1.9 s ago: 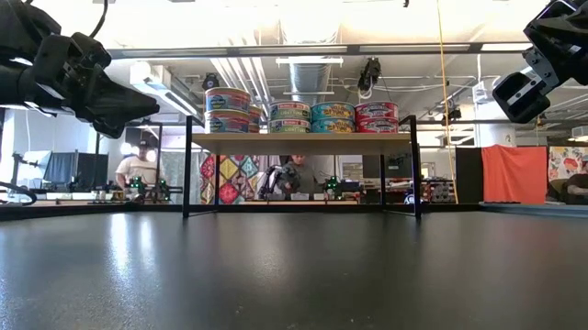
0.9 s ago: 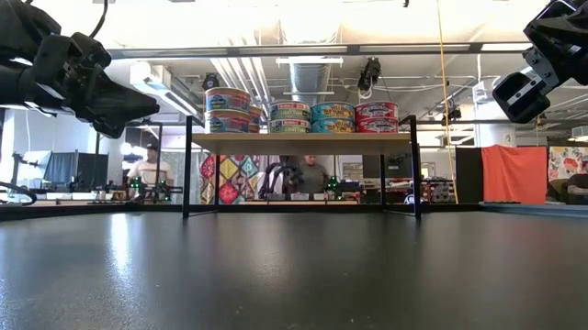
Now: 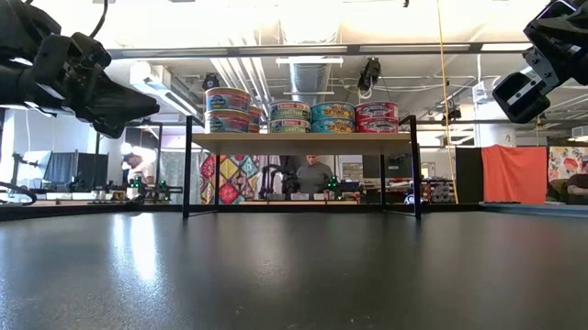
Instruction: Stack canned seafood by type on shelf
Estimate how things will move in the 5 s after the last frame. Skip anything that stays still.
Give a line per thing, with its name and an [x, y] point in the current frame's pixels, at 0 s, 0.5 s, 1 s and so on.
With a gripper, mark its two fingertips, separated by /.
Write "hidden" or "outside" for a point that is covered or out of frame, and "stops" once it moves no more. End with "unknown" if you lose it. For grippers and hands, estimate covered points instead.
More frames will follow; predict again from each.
right gripper: [524, 31]/[529, 25] [523, 35]/[529, 28] [526, 34]/[533, 26] [528, 33]/[534, 26] [528, 33]/[535, 26] [528, 33]/[535, 26] [528, 33]/[535, 26] [528, 33]/[535, 26] [520, 38]/[526, 31] [495, 53]/[500, 46] [478, 63]/[483, 56]

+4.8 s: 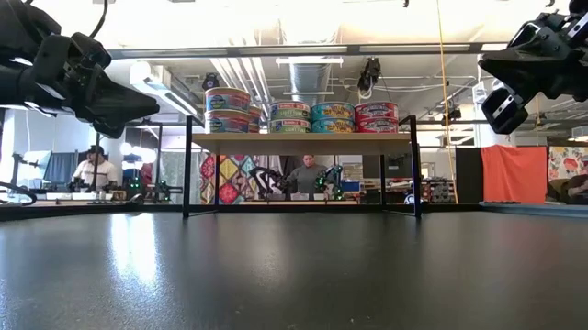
right gripper: [478, 63]/[483, 56] [478, 63]/[483, 56] [478, 63]/[483, 56] [478, 63]/[483, 56] [478, 63]/[483, 56] [478, 63]/[483, 56] [478, 63]/[483, 56] [481, 62]/[486, 54] [487, 58]/[492, 51] stops

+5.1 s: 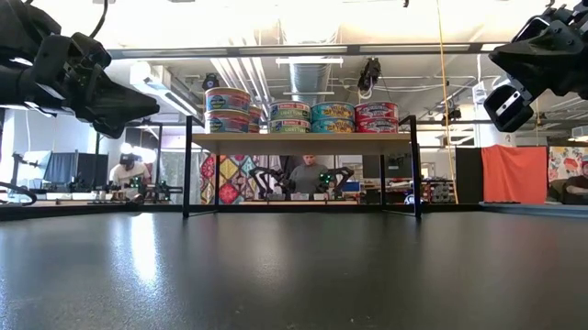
right gripper: [488, 56]/[494, 49] [488, 56]/[494, 49] [488, 56]/[494, 49] [488, 56]/[494, 49] [488, 56]/[494, 49] [488, 56]/[494, 49] [488, 56]/[494, 49] [485, 58]/[491, 51] [476, 65]/[481, 57] [471, 68]/[476, 61] [478, 63]/[482, 56]

